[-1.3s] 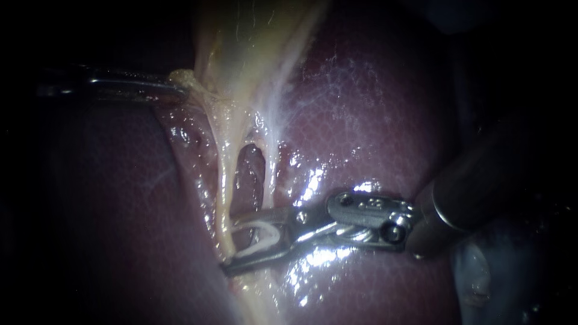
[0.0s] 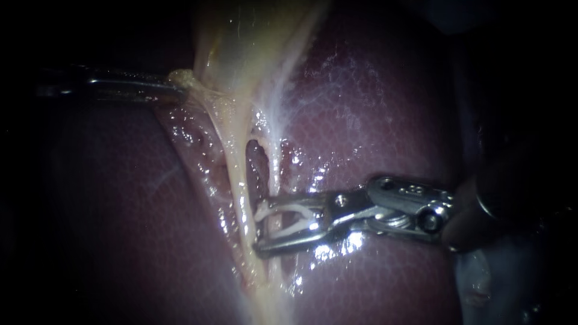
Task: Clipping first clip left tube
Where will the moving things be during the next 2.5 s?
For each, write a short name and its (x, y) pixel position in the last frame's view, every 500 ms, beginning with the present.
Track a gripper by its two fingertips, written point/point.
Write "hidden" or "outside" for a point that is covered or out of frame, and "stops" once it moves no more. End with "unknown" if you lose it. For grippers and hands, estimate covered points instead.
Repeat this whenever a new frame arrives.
white surgical clip: (284, 222) (274, 226) (264, 230) (249, 244) (241, 251) (241, 241)
right gripper: (256, 203)/(256, 251) (245, 211)/(249, 255) (234, 218)/(242, 260) (217, 232)/(230, 274) (208, 241)/(222, 282) (207, 239)/(213, 258)

